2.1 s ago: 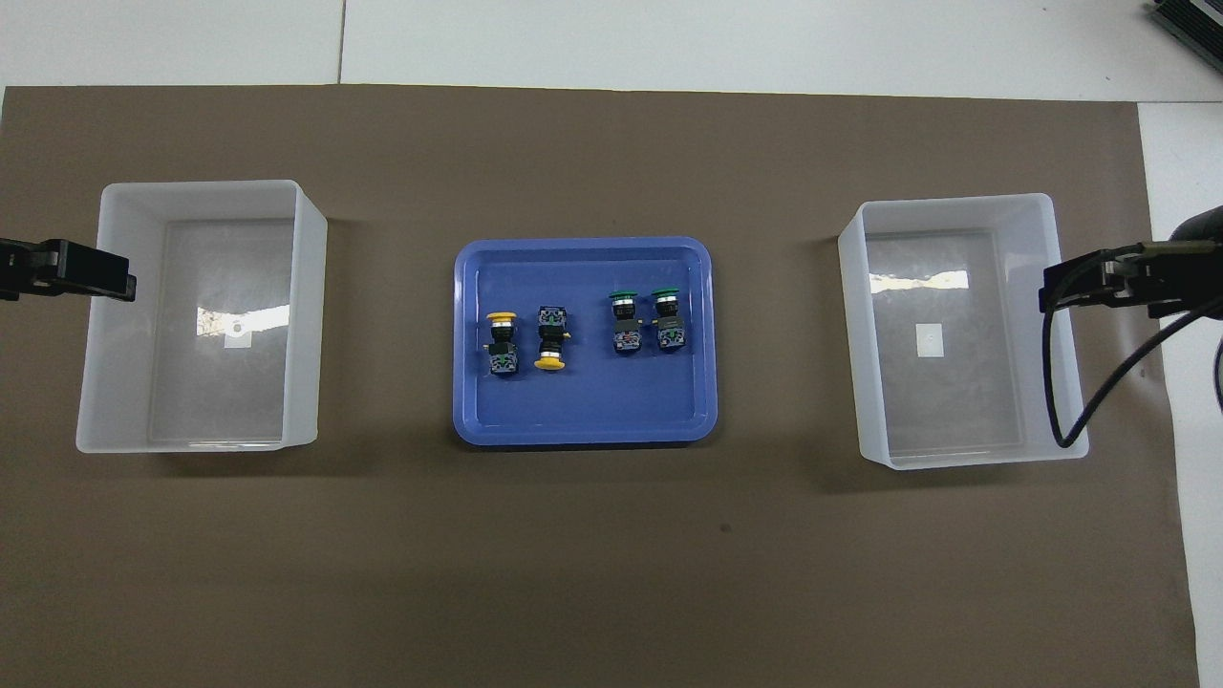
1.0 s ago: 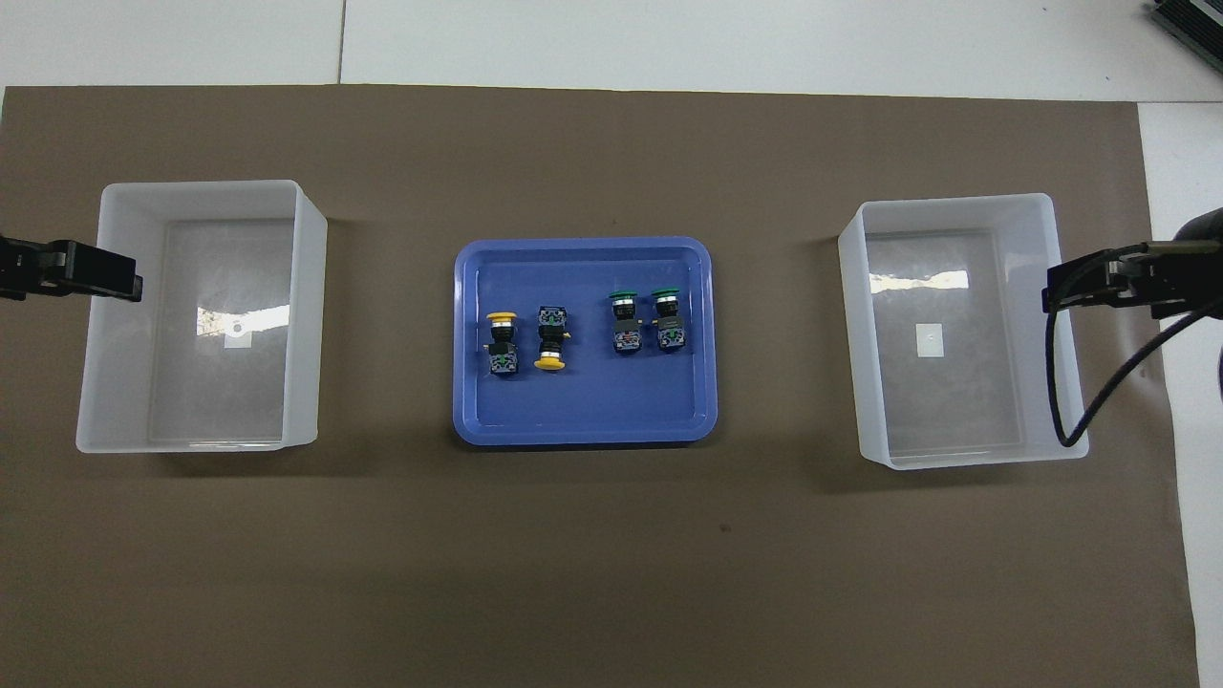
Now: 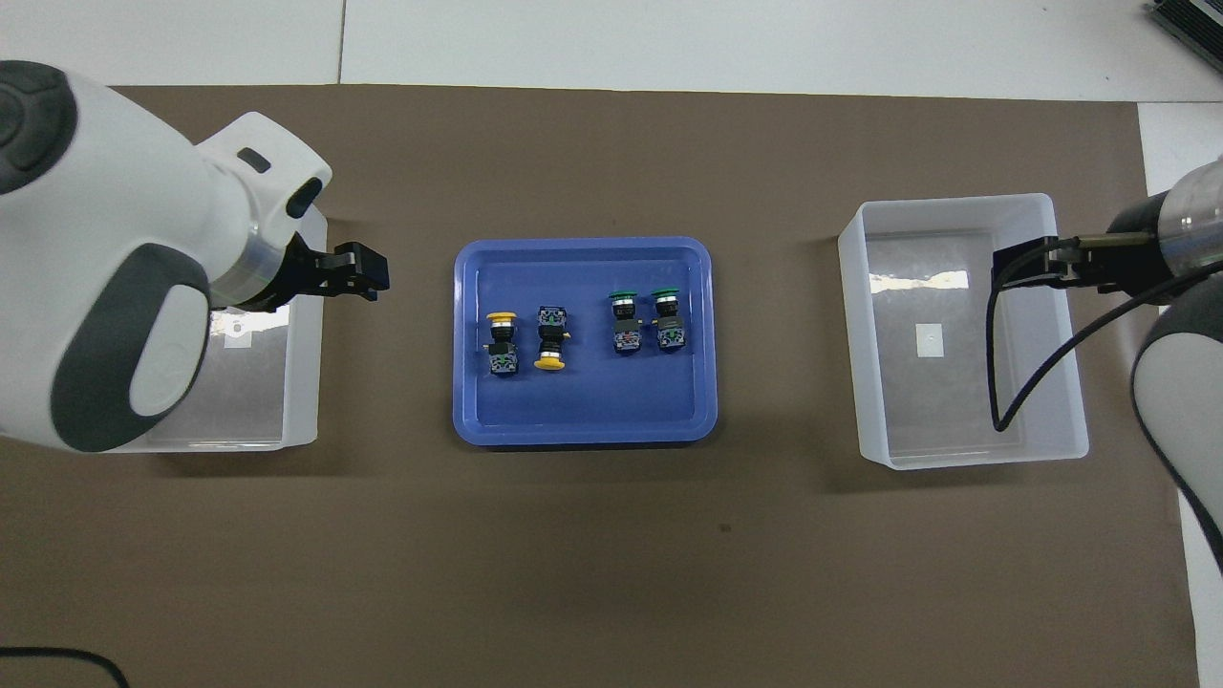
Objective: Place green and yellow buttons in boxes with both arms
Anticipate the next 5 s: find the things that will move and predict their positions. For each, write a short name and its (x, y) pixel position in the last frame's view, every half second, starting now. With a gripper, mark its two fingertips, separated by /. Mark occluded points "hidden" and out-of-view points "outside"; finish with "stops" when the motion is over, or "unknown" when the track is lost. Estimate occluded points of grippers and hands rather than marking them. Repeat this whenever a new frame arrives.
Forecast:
yellow button: (503, 344) (503, 344) (503, 344) (503, 344) (503, 344) (503, 344) (503, 343) (502, 335) (472, 311) (382, 270) (244, 253)
green button: (669, 319) (669, 319) (669, 319) (669, 319) (669, 319) (669, 319) (669, 319) (669, 319) (671, 318) (685, 308) (750, 266)
robot's left gripper: (364, 287)/(271, 299) (475, 299)/(398, 312) (525, 303)/(457, 317) (532, 303)/(468, 317) (523, 307)/(474, 318) (523, 310)/(478, 320) (516, 318)/(487, 324) (511, 317)/(489, 322) (496, 290)/(473, 296) (384, 244)/(358, 247) (264, 233)/(238, 233)
robot's right gripper: (1101, 280)/(1001, 279) (964, 286)/(871, 287) (869, 279)/(784, 276) (789, 288)/(711, 281) (741, 309)/(669, 306) (703, 316)/(635, 318) (704, 313)/(639, 315) (687, 316)/(655, 317) (686, 326)/(653, 327) (693, 312)/(665, 314) (764, 271)/(733, 270)

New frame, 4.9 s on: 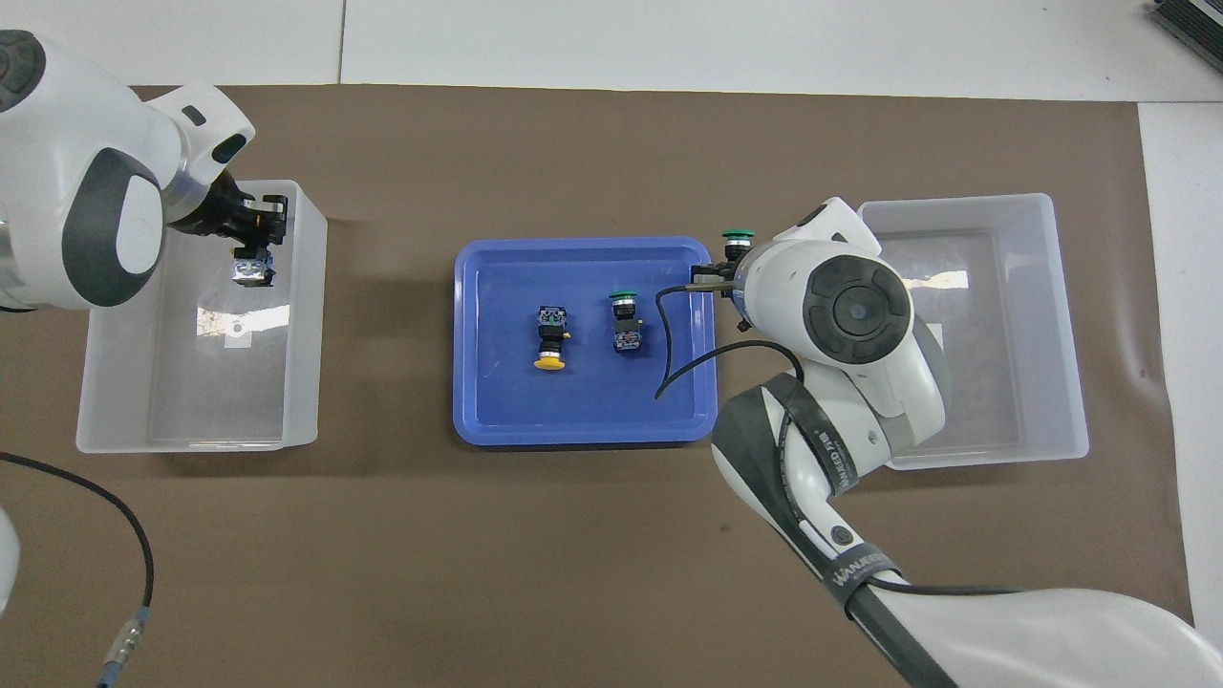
yellow button: (252, 252) (226, 268) (244, 290) (252, 296) (255, 292) (257, 289) (258, 289) (258, 289) hidden (258, 289) (258, 289)
green button: (740, 266) (844, 273) (937, 289) (948, 295) (933, 281) (929, 276) (929, 275) (929, 275) hidden (929, 275) (929, 275)
robot's left gripper: (274, 233)/(247, 233) (248, 250)/(223, 249) (269, 276)/(246, 274) (271, 280)/(247, 278) (268, 270)/(230, 266) (263, 249)/(191, 240) (310, 230)/(234, 220) (430, 245)/(358, 244) (531, 284)/(465, 285) (560, 311)/(500, 310) (573, 324)/(519, 322)
robot's right gripper: (753, 273)/(723, 272) (856, 280)/(823, 279) (960, 304)/(927, 307) (967, 301)/(937, 305) (950, 286)/(921, 290) (959, 270)/(915, 275) (966, 259)/(891, 264) (864, 265)/(784, 274) (754, 276)/(679, 281) (703, 286)/(633, 289) (690, 299)/(627, 302)

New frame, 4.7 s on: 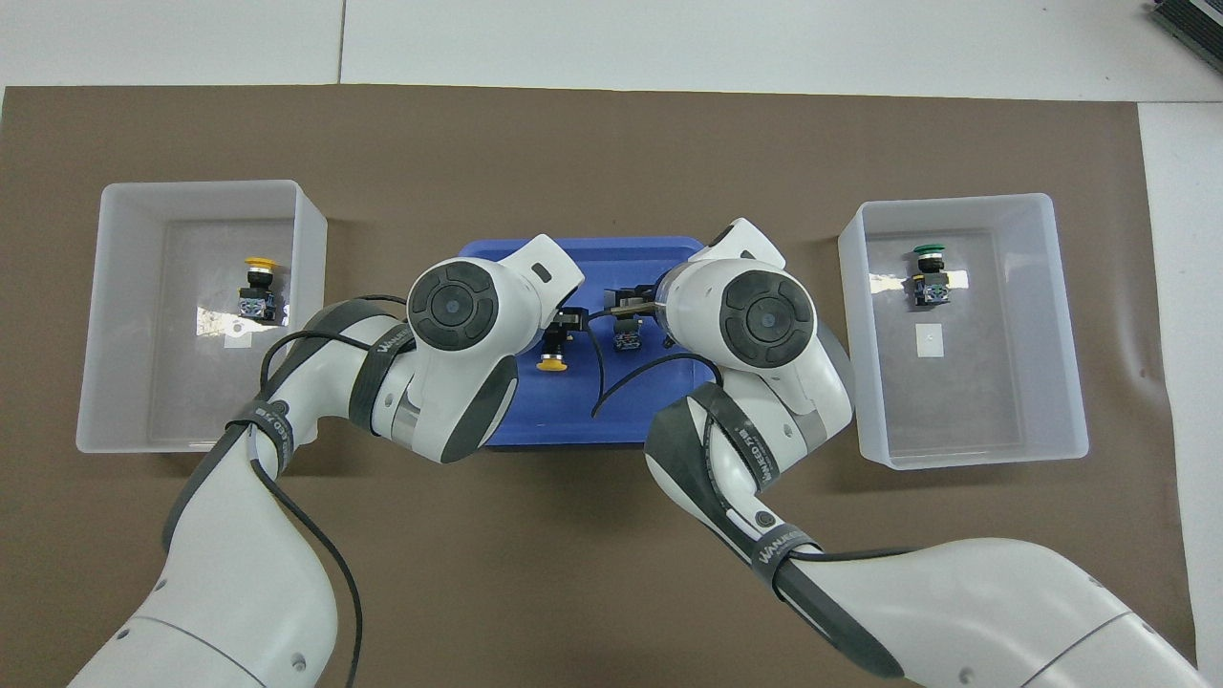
yellow button: (550, 338) (547, 340) (543, 340) (513, 319) (416, 259) (304, 229) (216, 231) (179, 244) (172, 262) (179, 274) (185, 277)
green button: (625, 321) (625, 321) (625, 321) (625, 321) (620, 329) (626, 338) (665, 328) (765, 304) (918, 294) (969, 282) (926, 279)
robot's left gripper: (564, 316)/(508, 314) (573, 331)/(526, 330) (560, 335)/(529, 334) (530, 315)/(499, 316) (452, 251)/(418, 256) (311, 221)/(274, 224) (245, 228)/(207, 227) (198, 243)/(161, 240) (193, 264)/(157, 260) (204, 264)/(132, 256) (228, 233)/(149, 227)
robot's right gripper: (695, 292)/(627, 295) (687, 302)/(625, 304) (672, 305)/(624, 305) (667, 307)/(620, 305) (657, 314)/(610, 312) (647, 327)/(609, 327) (656, 316)/(635, 316) (765, 285)/(740, 286) (946, 276)/(919, 283) (974, 269)/(949, 276) (938, 259)/(915, 263)

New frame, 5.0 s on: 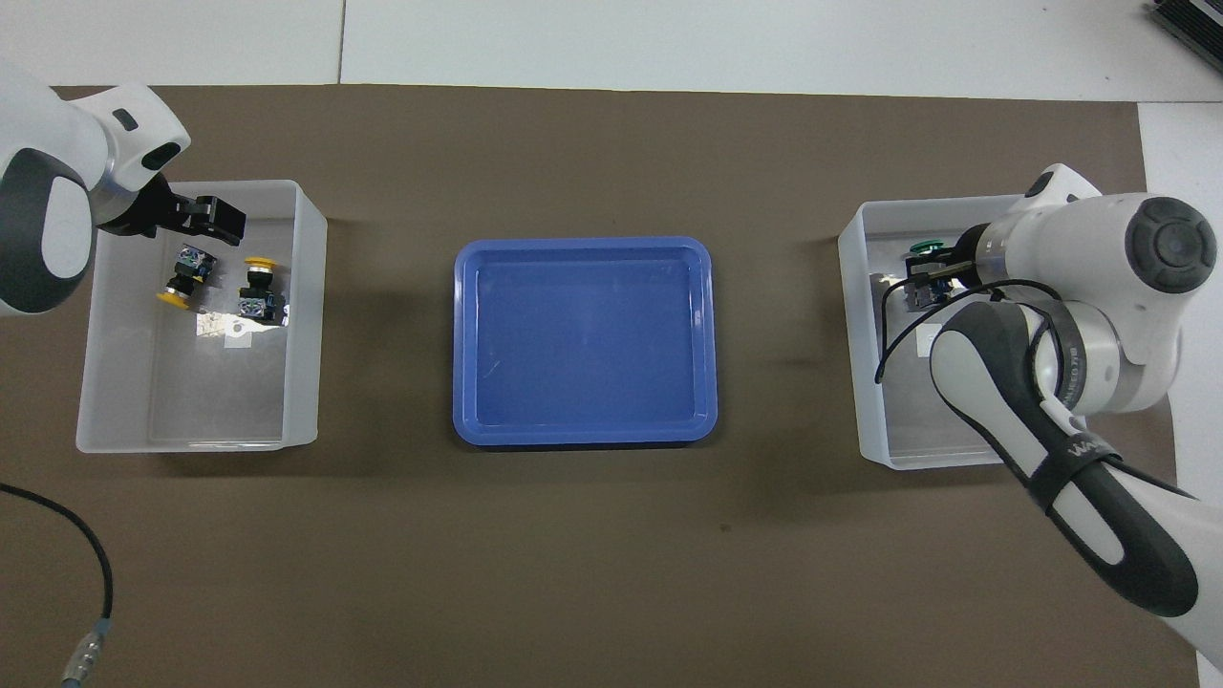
green button: (925, 279) (896, 276) (883, 277) stops
robot's left gripper: (229, 233)/(151, 227) (271, 256)/(186, 250) (273, 252)/(178, 249) (275, 272)/(181, 270) (264, 273)/(171, 272) (247, 267)/(152, 267) stops
robot's right gripper: (937, 259)/(914, 263) (901, 259)/(880, 262) (921, 251)/(866, 255) (978, 234)/(906, 238) (1048, 264)/(963, 269) (1117, 266)/(1019, 271) (1094, 266)/(999, 269) (1151, 268)/(1054, 263) (1136, 260)/(1037, 257) (1114, 272)/(1012, 268) (1118, 294)/(1016, 289)

